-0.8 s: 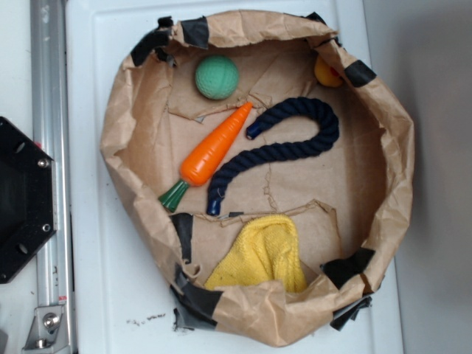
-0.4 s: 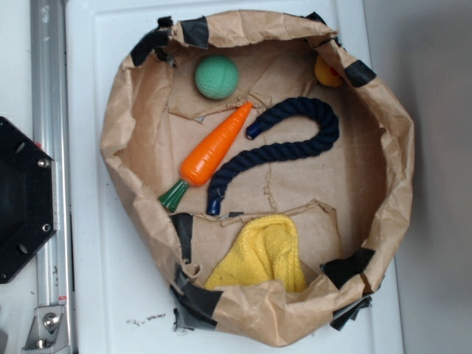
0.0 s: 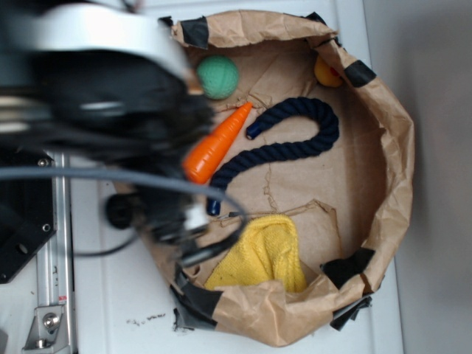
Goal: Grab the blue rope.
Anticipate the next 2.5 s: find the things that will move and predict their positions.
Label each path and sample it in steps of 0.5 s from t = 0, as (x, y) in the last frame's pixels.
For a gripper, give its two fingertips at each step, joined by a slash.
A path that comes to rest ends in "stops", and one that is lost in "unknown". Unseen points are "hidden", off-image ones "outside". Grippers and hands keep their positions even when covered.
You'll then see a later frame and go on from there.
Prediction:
dark blue rope: (279, 146) (279, 146) (280, 146) (296, 162) (299, 168) (296, 168)
black robot gripper: (176, 153)/(162, 100) (266, 150)/(250, 98) (296, 157)/(280, 110) (319, 163)/(309, 135) (322, 164)/(315, 142) (320, 165)/(313, 143)

